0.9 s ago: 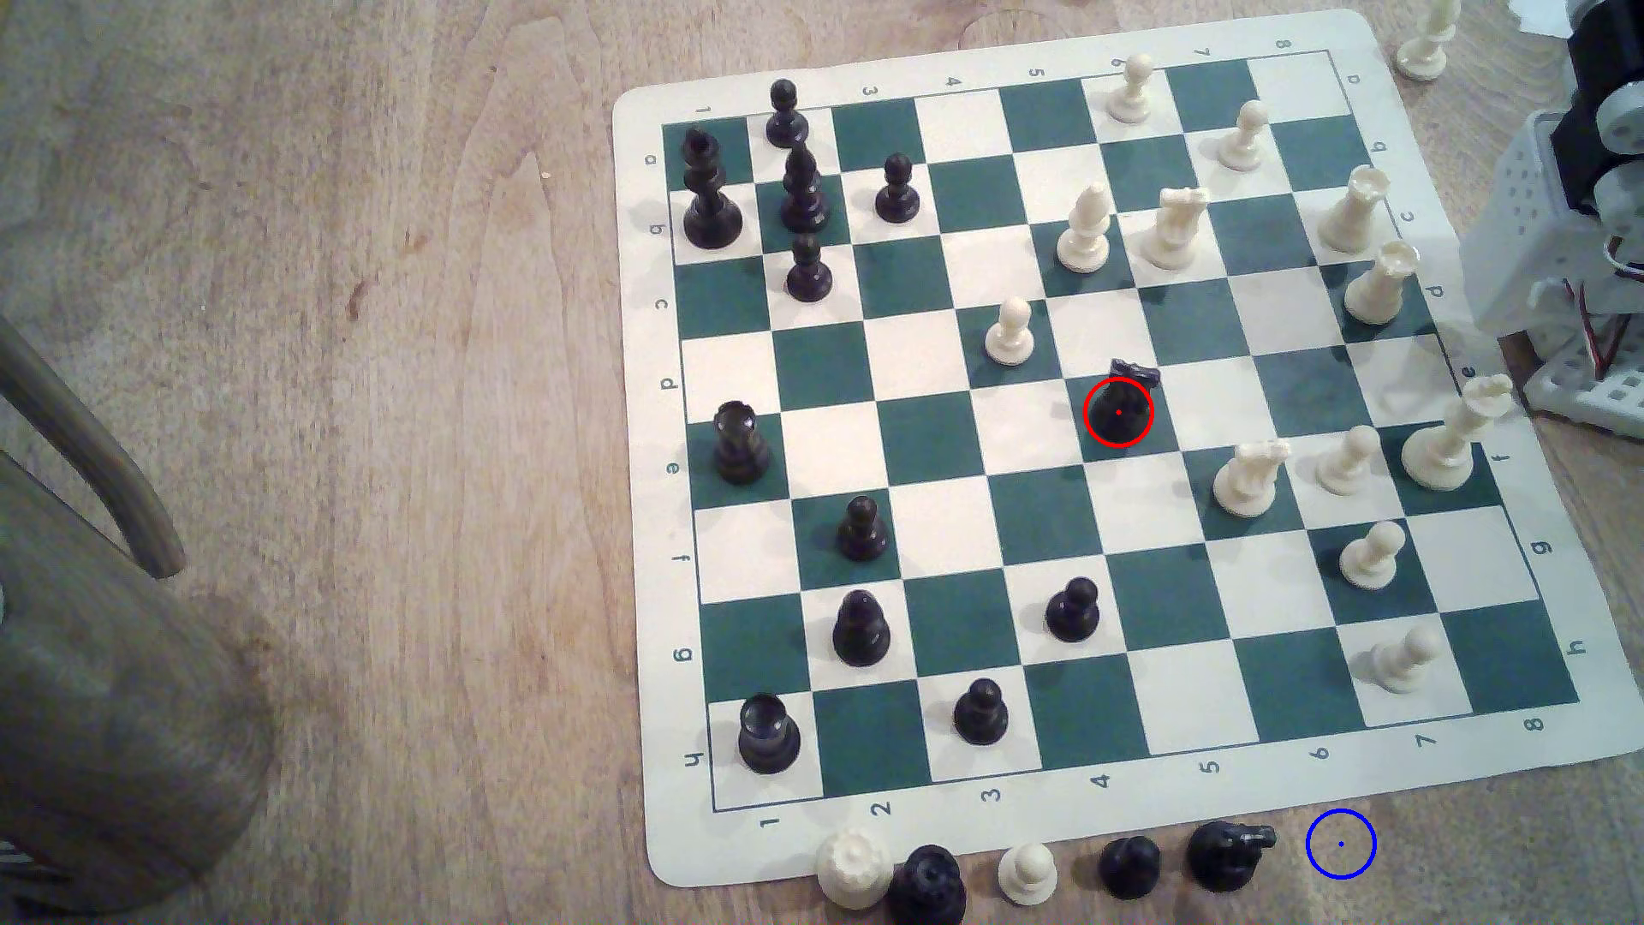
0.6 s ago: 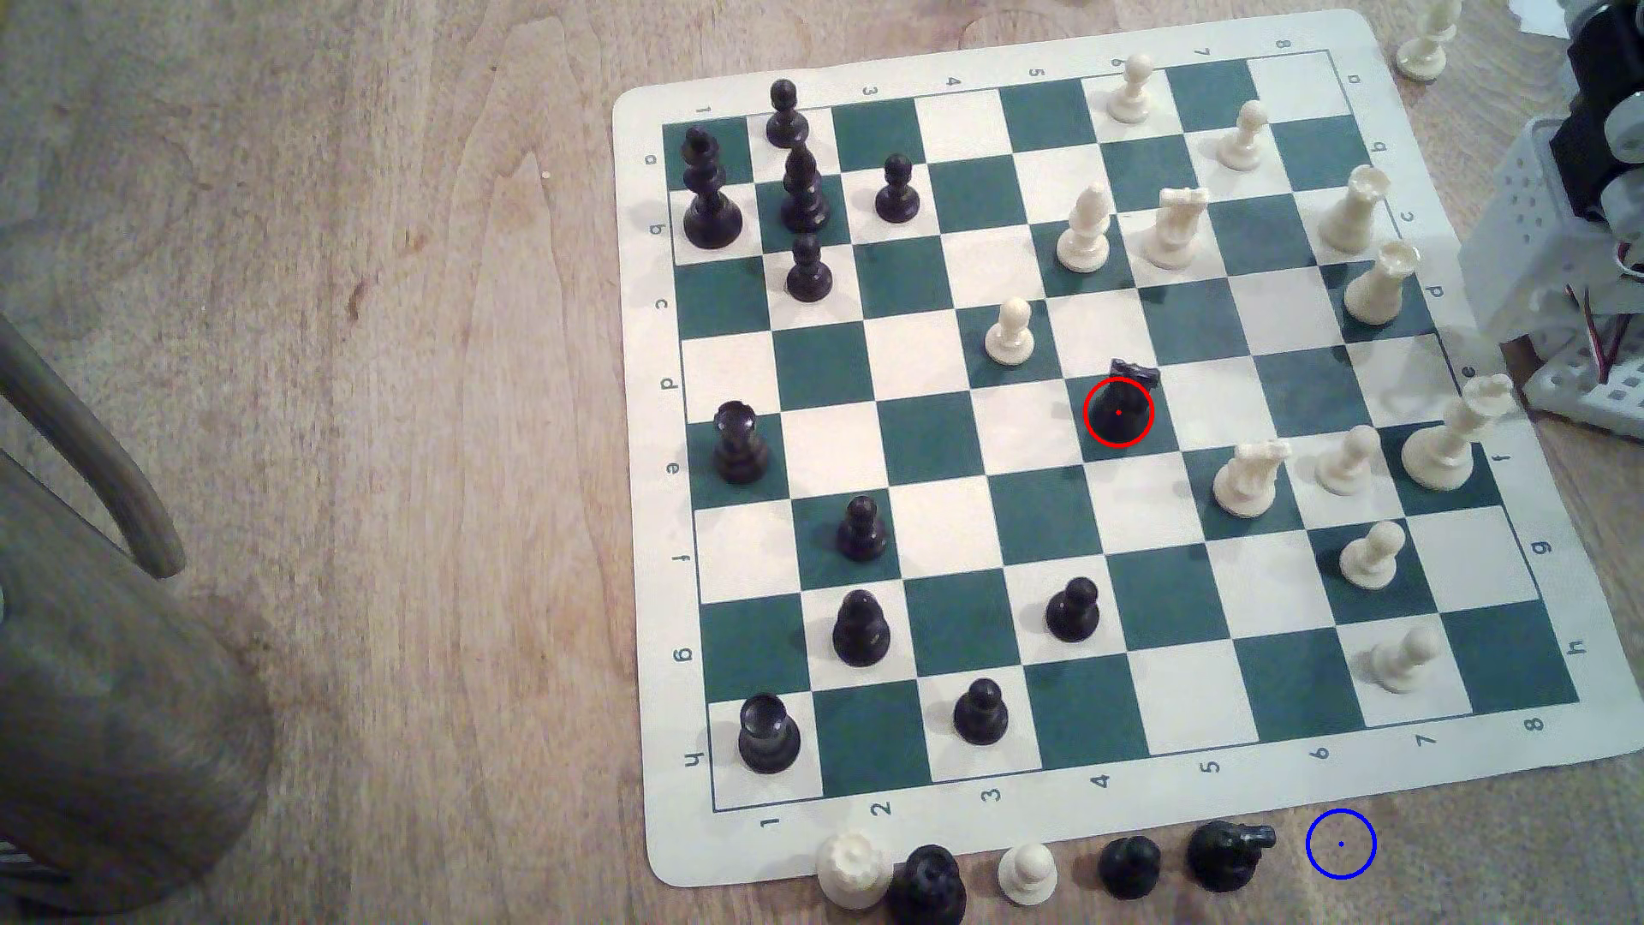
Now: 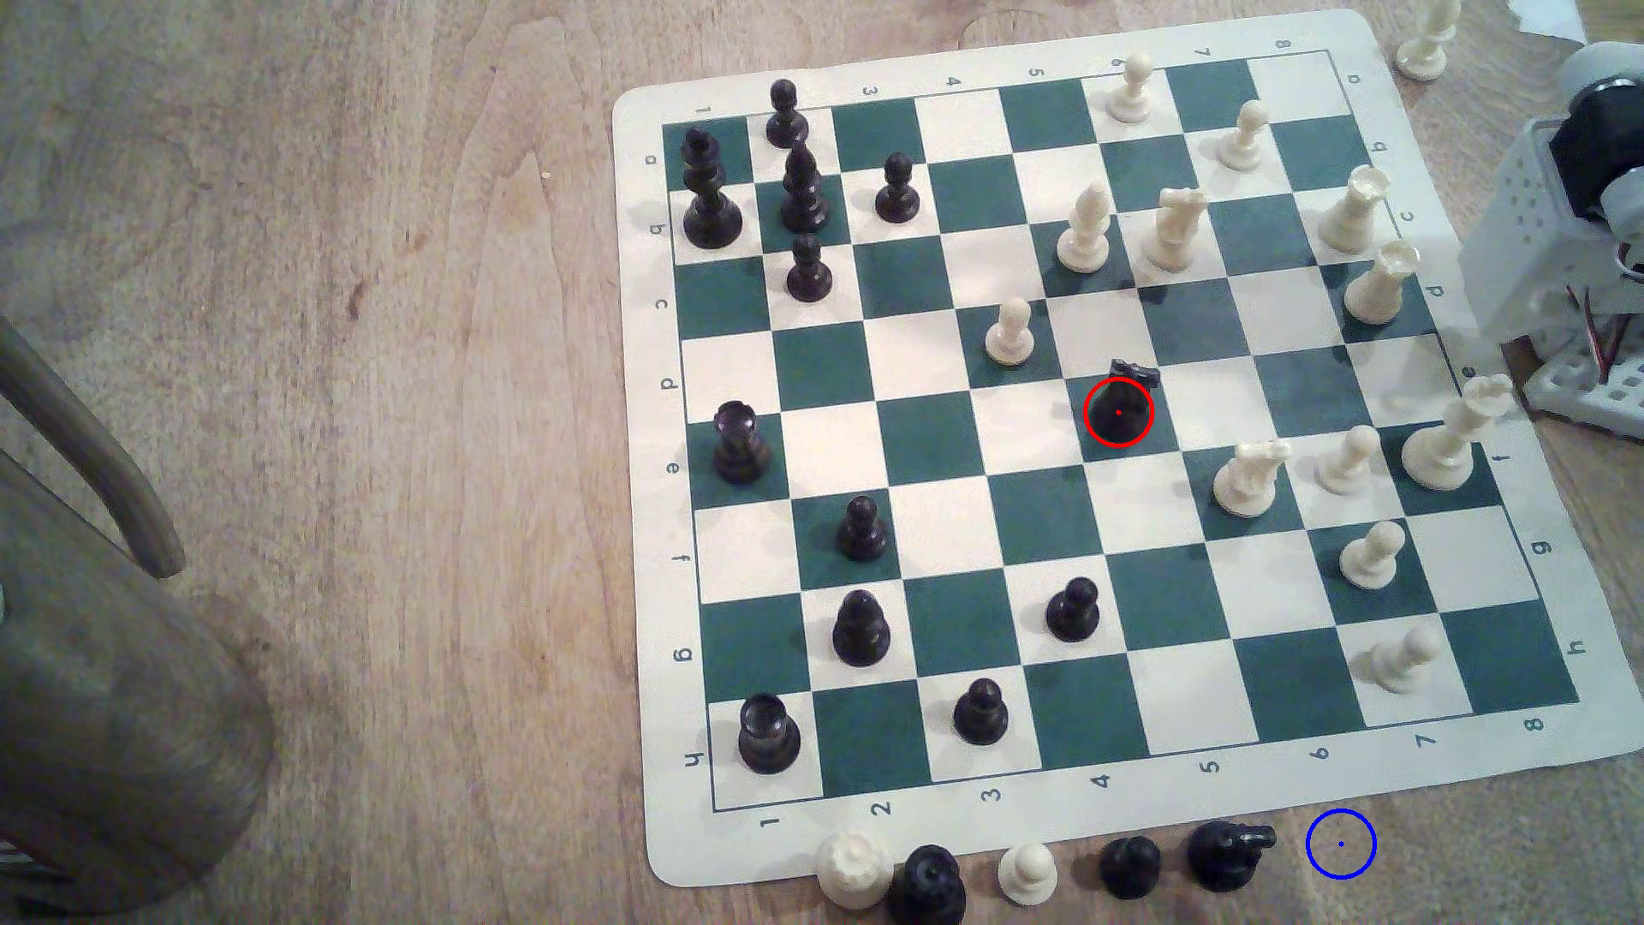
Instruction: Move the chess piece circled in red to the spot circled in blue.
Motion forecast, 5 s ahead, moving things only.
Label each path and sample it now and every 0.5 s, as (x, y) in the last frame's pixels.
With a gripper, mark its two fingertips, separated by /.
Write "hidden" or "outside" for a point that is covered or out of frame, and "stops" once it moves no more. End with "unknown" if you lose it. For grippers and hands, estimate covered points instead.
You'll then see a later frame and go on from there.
black knight chess piece: (1123, 401) (1123, 401) (1123, 401) (1123, 401) (1123, 401) (1123, 401) (1123, 401) (1123, 401) (1123, 401) (1123, 401) (1155, 364)
gripper: outside outside outside (1178, 145)/(1178, 145) (1166, 303)/(1163, 355) (1147, 374)/(1143, 426) (1131, 375)/(1125, 423) (1127, 379)/(1121, 423) (1124, 400)/(1119, 441) (1124, 397)/(1124, 404) (1143, 345)/(1143, 352)

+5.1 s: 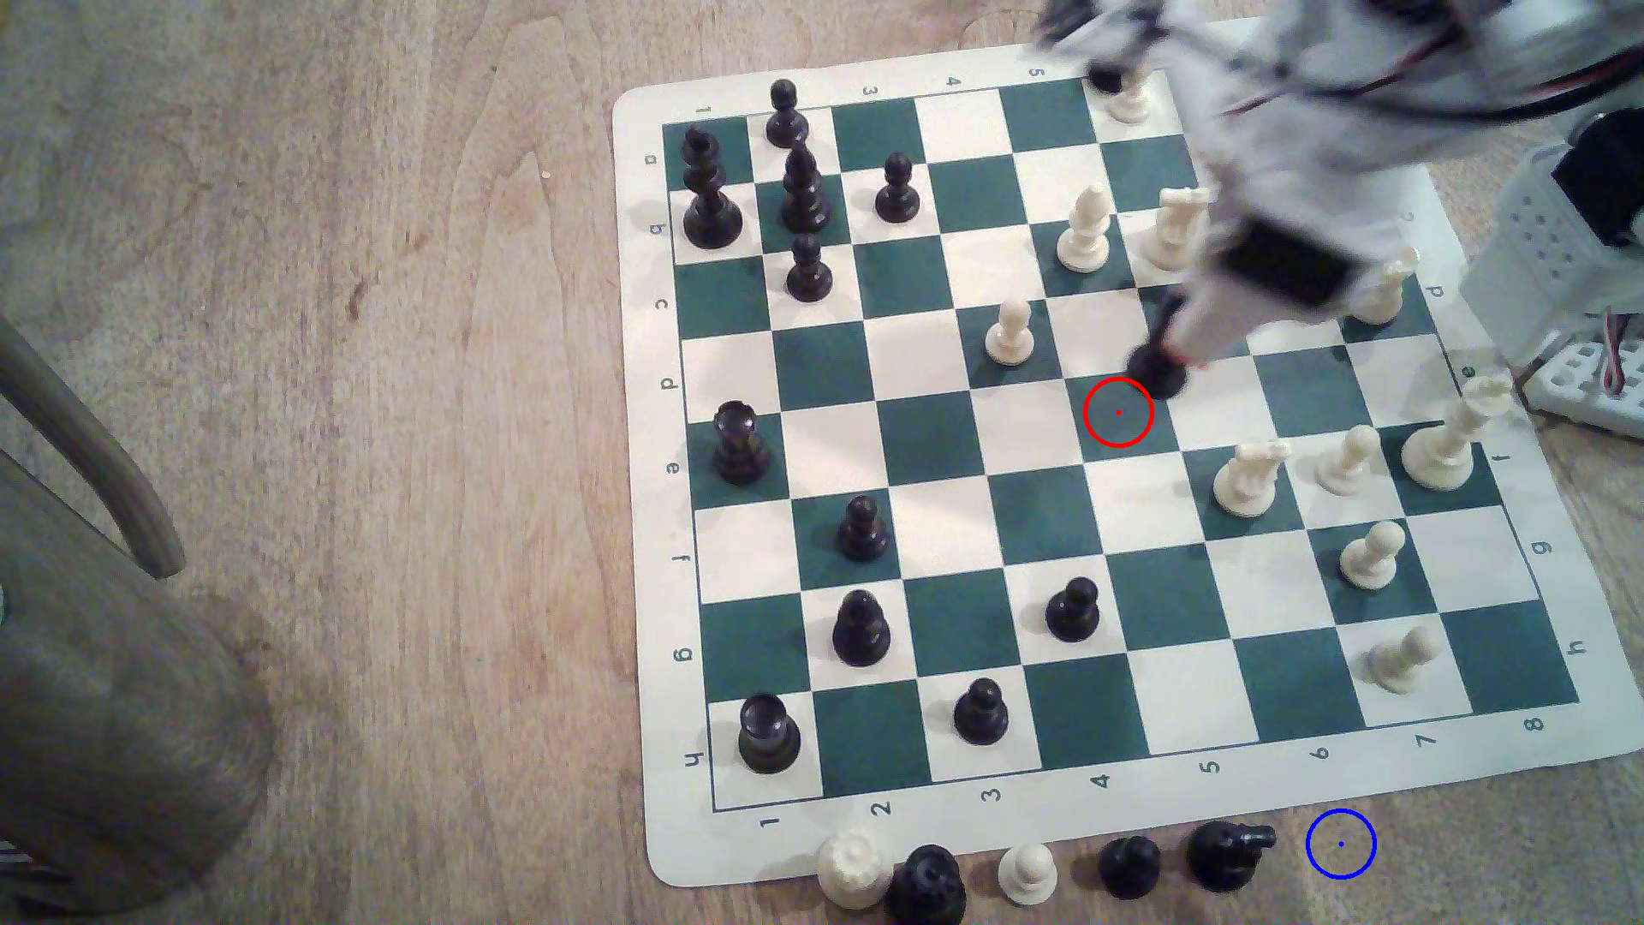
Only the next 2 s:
gripper: (1174, 342)/(1174, 350) (1372, 594)/(1378, 604) (1402, 801)/(1409, 810) (1374, 833)/(1381, 842) (1365, 843)/(1388, 872)

